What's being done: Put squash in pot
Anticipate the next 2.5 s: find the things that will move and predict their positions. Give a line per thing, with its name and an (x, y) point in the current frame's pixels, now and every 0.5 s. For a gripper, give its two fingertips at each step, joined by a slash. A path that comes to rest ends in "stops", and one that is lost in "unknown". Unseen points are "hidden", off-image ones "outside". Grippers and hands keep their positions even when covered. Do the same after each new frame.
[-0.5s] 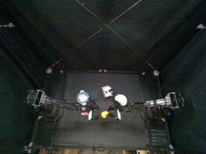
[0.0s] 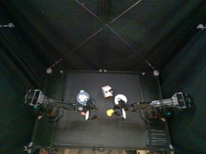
yellow toy squash: (110, 113) (118, 104) (121, 99) (121, 104) stops
robot's left gripper: (99, 111)/(99, 118) (98, 119)/(96, 126) (97, 123)/(95, 130) stops
robot's right gripper: (112, 114)/(112, 109) (118, 105)/(120, 101) (120, 100)/(123, 97) stops

